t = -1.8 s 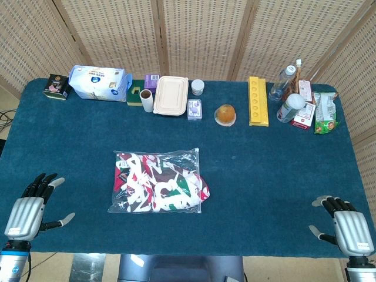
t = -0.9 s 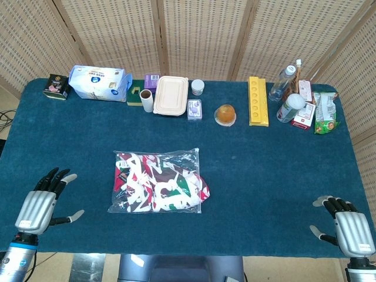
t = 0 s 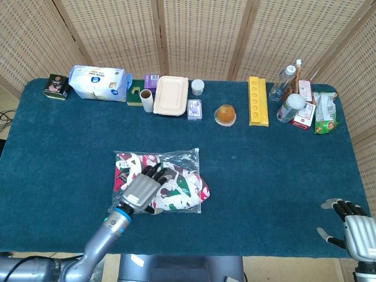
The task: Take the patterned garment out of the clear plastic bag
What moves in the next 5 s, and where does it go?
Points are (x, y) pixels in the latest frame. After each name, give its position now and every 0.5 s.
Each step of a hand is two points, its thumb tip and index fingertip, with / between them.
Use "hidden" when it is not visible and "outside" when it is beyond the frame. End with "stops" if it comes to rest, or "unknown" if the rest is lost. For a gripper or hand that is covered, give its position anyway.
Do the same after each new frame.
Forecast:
clear plastic bag: (156, 182) (156, 182) (155, 183) (154, 183) (173, 167) (195, 162) (209, 175) (212, 179) (213, 181) stops
patterned garment: (159, 184) (159, 184) (157, 183) (155, 183) (174, 168) (195, 163) (208, 176) (210, 179) (212, 181) stops
left robot hand: (163, 210)/(172, 177) (176, 209)/(185, 177) (179, 202)/(185, 175) (181, 194)/(187, 173) (184, 177)/(191, 155) (191, 174)/(202, 153) (201, 192)/(218, 174) (207, 198)/(224, 181) (209, 202)/(226, 184) stops
right robot hand: (317, 229)/(321, 206) (322, 229)/(326, 207) (323, 228)/(327, 206) (322, 227)/(327, 206) (316, 226)/(320, 204) (307, 217)/(310, 194) (292, 201)/(294, 175) (266, 205)/(262, 181) (247, 208)/(240, 184) (243, 206)/(235, 185) (242, 205)/(236, 188)

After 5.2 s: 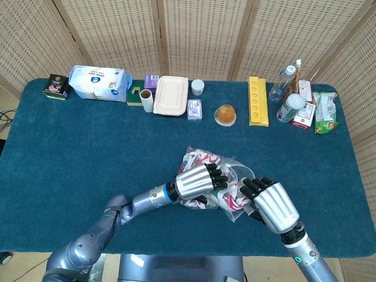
left robot hand: (210, 203)/(228, 186) (210, 203)/(227, 185) (210, 203)/(224, 180) (210, 202)/(222, 179) (204, 202)/(229, 169) (195, 201)/(217, 164) (168, 181)/(183, 150) (167, 157)/(180, 138) (179, 156)/(190, 139) (185, 152)/(193, 142) (185, 151)/(190, 145)
right robot hand: (243, 205)/(237, 190) (243, 203)/(237, 190) (240, 203)/(236, 192) (244, 202)/(240, 190) (244, 201)/(240, 190) (249, 199)/(245, 188) (256, 197)/(252, 184) (257, 197)/(253, 184) (259, 195)/(256, 182) stops

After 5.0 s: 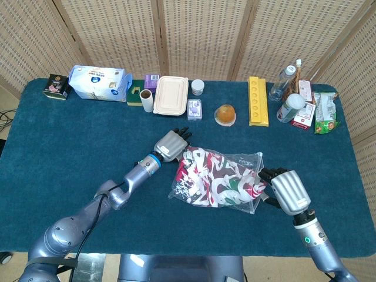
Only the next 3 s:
clear plastic bag: (217, 179) (217, 179) (212, 177) (198, 177) (177, 178) (152, 174) (145, 177)
patterned garment: (216, 179) (217, 179) (214, 179) (211, 179) (216, 180) (227, 180) (233, 181)
left robot hand: (185, 151)/(190, 145) (185, 150)/(190, 145) (176, 150)/(178, 145) (156, 150)/(158, 146) (133, 151)/(134, 146) (106, 149)/(106, 144) (97, 159)/(98, 133)
right robot hand: (261, 193)/(257, 182) (261, 195)/(257, 183) (261, 196)/(257, 184) (263, 196)/(258, 185) (269, 193)/(264, 182) (282, 188)/(279, 177) (291, 188)/(286, 162)

